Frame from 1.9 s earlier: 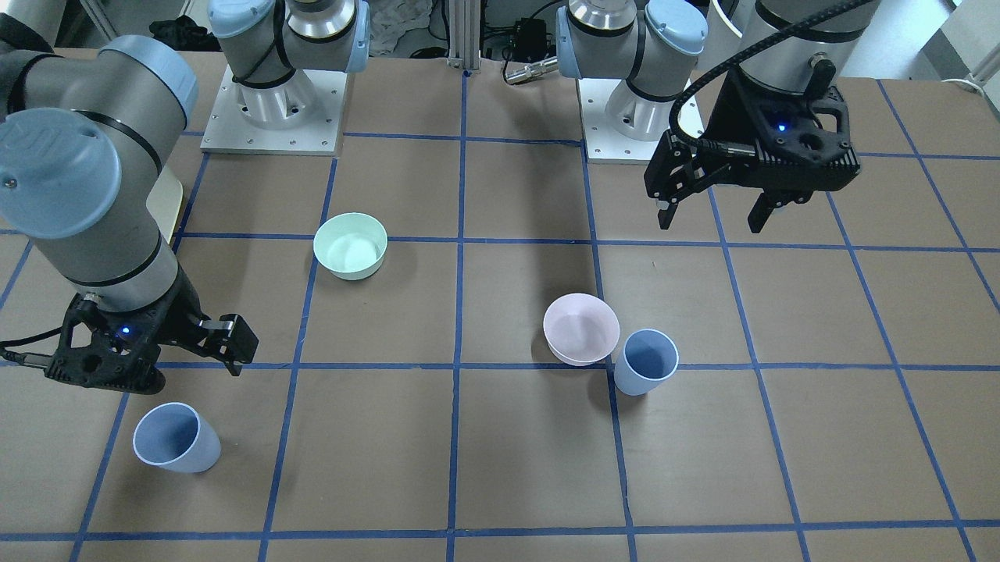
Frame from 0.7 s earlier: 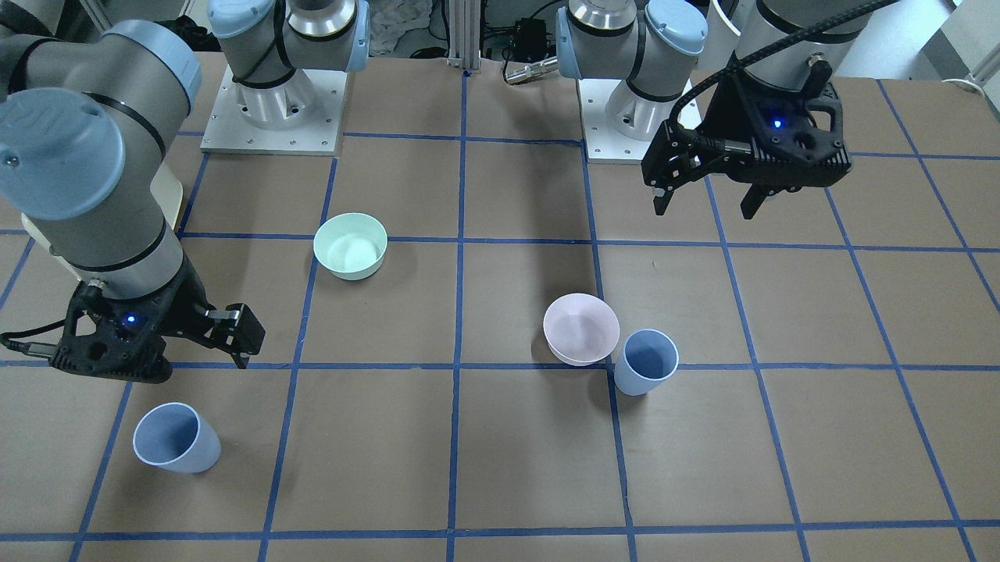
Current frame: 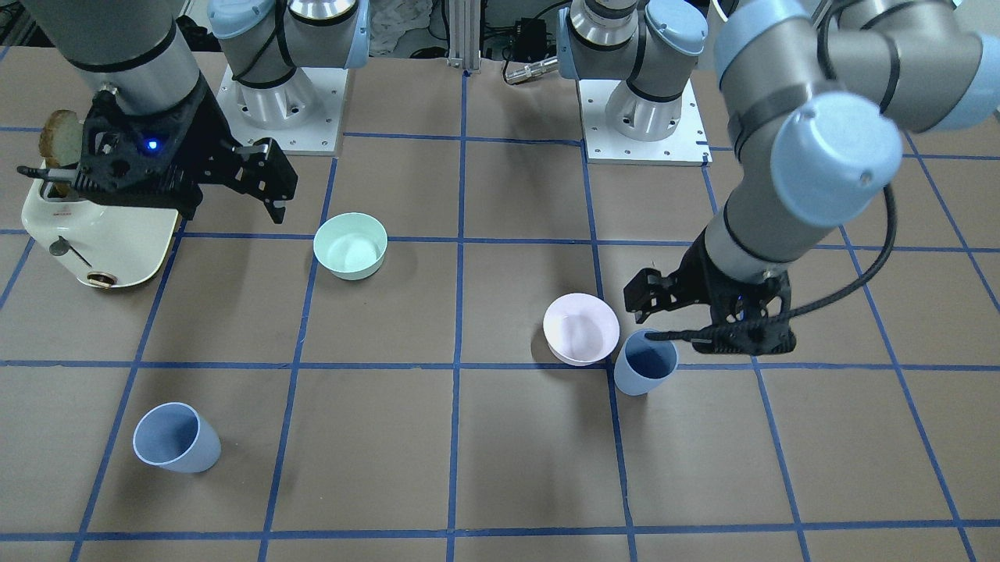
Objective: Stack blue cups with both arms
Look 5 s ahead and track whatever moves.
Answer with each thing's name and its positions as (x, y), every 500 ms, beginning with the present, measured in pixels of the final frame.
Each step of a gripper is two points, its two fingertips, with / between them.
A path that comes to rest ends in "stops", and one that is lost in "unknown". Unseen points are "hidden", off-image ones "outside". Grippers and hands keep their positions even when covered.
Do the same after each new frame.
blue cup: (645, 362) (645, 362) (645, 362) (642, 360) (628, 349) (532, 276) (481, 234) (469, 230) (469, 242) (469, 253) (468, 260)
robot's left gripper: (710, 312)/(641, 312) (656, 355)/(594, 353) (635, 360)/(600, 359) (627, 356)/(624, 356) (613, 337)/(610, 337) (506, 265)/(503, 266) (461, 216)/(459, 216) (444, 216)/(442, 216) (444, 219)/(441, 219) (445, 238)/(442, 238) (445, 254)/(443, 254)
robot's right gripper: (279, 220)/(197, 217) (284, 196)/(204, 193) (285, 199)/(206, 196) (277, 219)/(199, 217) (216, 330)/(138, 332) (141, 414)/(62, 420) (158, 437)/(88, 441) (168, 434)/(100, 437) (175, 436)/(116, 439) (158, 438)/(149, 439) (152, 439)/(149, 439)

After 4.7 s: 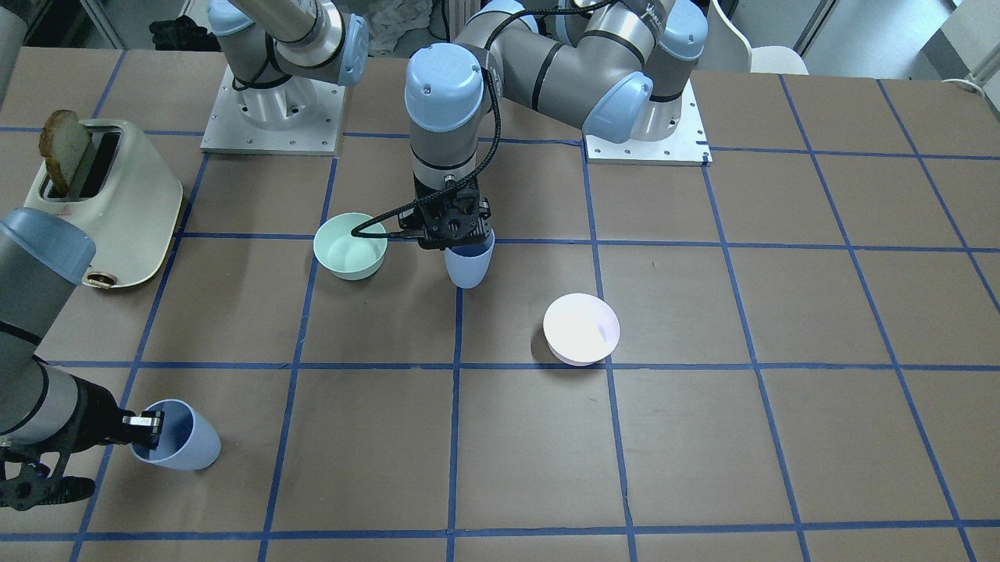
blue cup: (177, 434) (176, 426) (175, 417) (196, 395) (289, 328) (383, 260) (423, 238) (444, 233) (465, 228) (467, 236) (467, 242)
robot's left gripper: (447, 244)/(444, 245) (445, 259)/(442, 259) (456, 262)/(422, 267) (495, 215)/(429, 227) (622, 185)/(547, 189) (695, 174)/(618, 175) (705, 170)/(628, 171) stops
robot's right gripper: (156, 439)/(152, 439) (148, 435)/(145, 435) (148, 429)/(144, 429) (158, 400)/(154, 400) (217, 315)/(213, 315) (357, 252)/(354, 253) (422, 232)/(419, 233) (436, 229)/(433, 229) (439, 228)/(436, 228) (444, 240)/(439, 240) (463, 241)/(413, 245)

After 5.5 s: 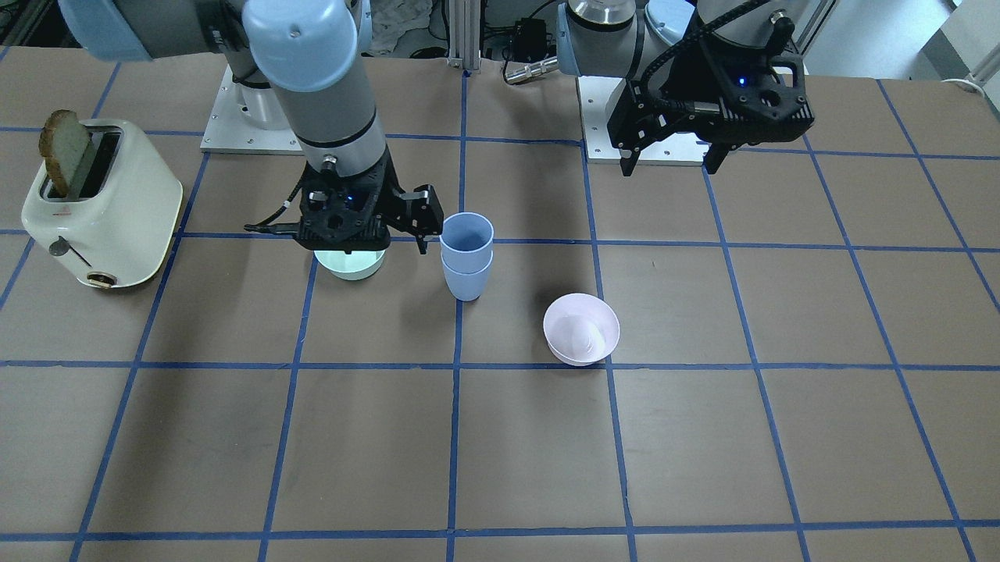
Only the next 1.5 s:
robot's left gripper: (704, 170)/(628, 172) (710, 177)/(632, 179) (725, 191)/(649, 197) (728, 206)/(655, 216)
robot's right gripper: (421, 246)/(354, 246) (350, 239)/(275, 246) (309, 213)/(230, 218) (304, 193)/(224, 197)

